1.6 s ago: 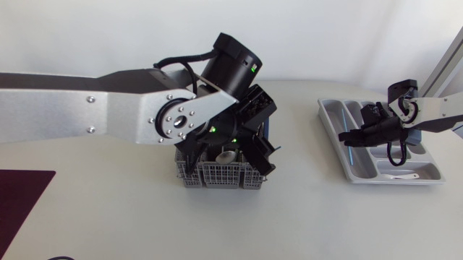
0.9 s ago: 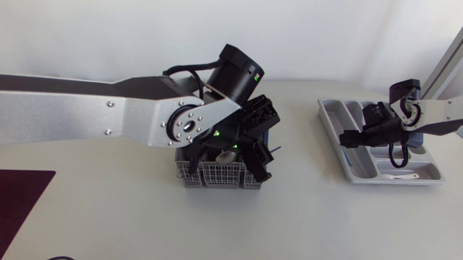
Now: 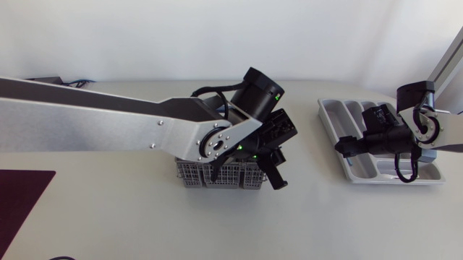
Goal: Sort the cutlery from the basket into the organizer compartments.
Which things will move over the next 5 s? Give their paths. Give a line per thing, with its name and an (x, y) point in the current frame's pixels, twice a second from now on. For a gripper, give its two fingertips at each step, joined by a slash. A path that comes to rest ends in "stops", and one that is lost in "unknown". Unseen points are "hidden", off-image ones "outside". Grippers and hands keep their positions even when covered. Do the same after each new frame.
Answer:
blue straw: hidden hidden (254, 139) (262, 126) (268, 136) (270, 134) (271, 136) (300, 134) (348, 126) (350, 135) (345, 139)
robot's left gripper: (276, 154)/(279, 161) (276, 151)/(277, 151) (269, 115)/(269, 115) (265, 94)/(265, 94) (269, 103)/(269, 103) (267, 100)/(267, 100) (265, 88)/(274, 86) (231, 30)/(250, 17) (193, 79)/(211, 87) (194, 131)/(206, 150) (204, 148)/(213, 169)
robot's right gripper: (333, 149)/(354, 146) (330, 149)/(351, 144) (318, 135)/(340, 125) (285, 150)/(304, 130) (266, 146)/(282, 130) (260, 146)/(266, 140) (263, 148)/(264, 148) (295, 145)/(295, 145) (345, 141)/(345, 141) (349, 144)/(349, 144) (342, 149)/(348, 149)

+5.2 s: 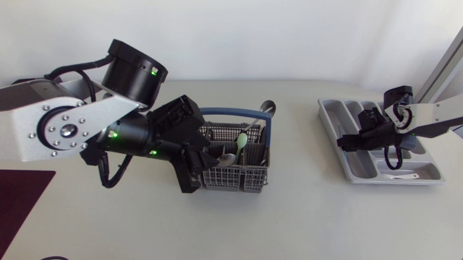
large metal spoon: (225, 163) (225, 163) (226, 162) (218, 148) (215, 116) (221, 109) (250, 131) (260, 146) (263, 157) (296, 145) (328, 132)
robot's left gripper: (209, 150)/(217, 170) (220, 156)/(228, 176) (227, 166)/(229, 171) (223, 154)/(223, 155) (217, 107)/(217, 107) (219, 94)/(220, 94) (253, 118)/(253, 118) (266, 147)/(266, 148) (268, 149)/(268, 149) (269, 138)/(277, 142) (237, 49)/(256, 36)
robot's right gripper: (340, 149)/(352, 149) (340, 149)/(357, 148) (341, 148)/(359, 146) (339, 143)/(357, 140) (329, 131)/(348, 124) (293, 139)/(310, 120) (267, 173)/(279, 146) (260, 185)/(268, 162) (259, 183)/(261, 176) (261, 186)/(261, 185) (308, 163)/(308, 163)

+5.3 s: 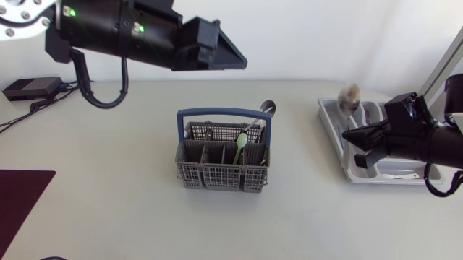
large metal spoon: (348, 124) (382, 102) (369, 110) (366, 115) (363, 120) (360, 124) (360, 124) (360, 124) (360, 124) (360, 124) hidden
robot's left gripper: (226, 73)/(248, 73) (236, 103)/(259, 115) (241, 120)/(262, 136) (239, 129)/(259, 144) (242, 131)/(262, 148) (246, 136)/(266, 156) (254, 153)/(271, 173) (252, 157)/(263, 169) (254, 158)/(264, 168) (258, 165)/(262, 168) (257, 166)/(257, 166)
robot's right gripper: (341, 136)/(341, 136) (377, 109)/(377, 109) (367, 117)/(367, 117) (361, 118)/(361, 118) (358, 126)/(362, 126) (361, 115)/(378, 111) (359, 118)/(380, 113) (351, 126)/(373, 119) (349, 130)/(372, 122) stops

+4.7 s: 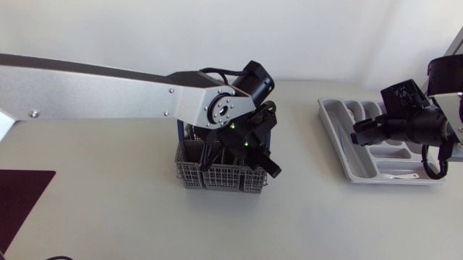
small metal spoon: hidden hidden (257, 118) (253, 149) (262, 170) (265, 180) (280, 178) (314, 173) (373, 167) (402, 166) (408, 167)
robot's left gripper: (259, 168)/(260, 169) (257, 160)/(257, 160) (258, 116)/(259, 116) (254, 150)/(254, 150) (262, 173)/(262, 173) (265, 180)/(265, 180) (263, 158)/(277, 162) (236, 116)/(257, 122) (233, 139)/(252, 149) (235, 143)/(254, 154) (235, 145)/(254, 156)
robot's right gripper: (351, 129)/(375, 122) (346, 129)/(370, 121) (309, 133)/(331, 117) (276, 169)/(290, 138) (259, 187)/(267, 160) (258, 184)/(260, 180) (260, 189)/(260, 189) (313, 169)/(313, 169) (371, 167)/(371, 167) (390, 168)/(390, 168) (407, 163)/(407, 163)

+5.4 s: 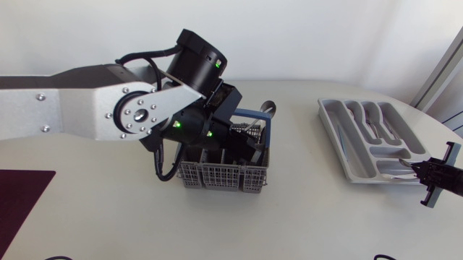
small metal spoon: (412, 168) (400, 175) (399, 176) (399, 176) (399, 176) (399, 176) (399, 176) (399, 176) (399, 176) hidden hidden
robot's left gripper: (235, 145)/(254, 156) (233, 148)/(252, 160) (229, 149)/(247, 161) (233, 139)/(252, 149) (232, 142)/(249, 152) (233, 142)/(248, 152) (239, 145)/(248, 151) (241, 147)/(245, 151) (240, 148)/(241, 149) (242, 142)/(242, 143) (244, 132)/(245, 132)
robot's right gripper: (410, 167)/(410, 167) (406, 178)/(413, 162) (407, 182)/(419, 158) (382, 171)/(399, 145) (351, 180)/(369, 153) (346, 182)/(364, 155) (345, 184)/(363, 158) (344, 186)/(362, 159) (341, 186)/(358, 158) (336, 188)/(354, 160) (309, 181)/(326, 147)

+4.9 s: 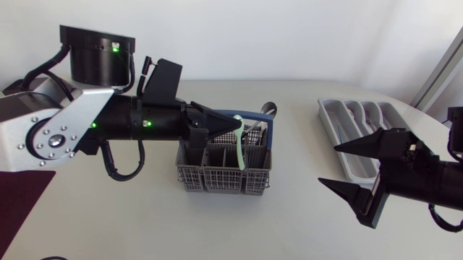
green plastic spoon: (239, 142) (262, 167) (274, 180) (276, 184) (282, 186) (317, 178) (379, 160) (402, 163) (411, 167) (402, 172) (396, 175)
robot's left gripper: (241, 131)/(241, 131) (267, 152)/(268, 153) (280, 165)/(280, 165) (280, 172)/(281, 172) (274, 145)/(288, 157) (226, 89)/(249, 89) (195, 103)/(221, 111) (190, 118)/(216, 129) (190, 124)/(216, 135) (190, 127)/(215, 139) (188, 129)/(214, 142)
robot's right gripper: (317, 182)/(334, 150) (285, 196)/(295, 161) (272, 204)/(275, 182) (269, 195)/(270, 191) (268, 196)/(268, 196) (312, 176)/(312, 176) (380, 164)/(380, 164) (408, 168)/(408, 168) (415, 169)/(415, 169) (404, 178)/(408, 170) (407, 180)/(420, 159)

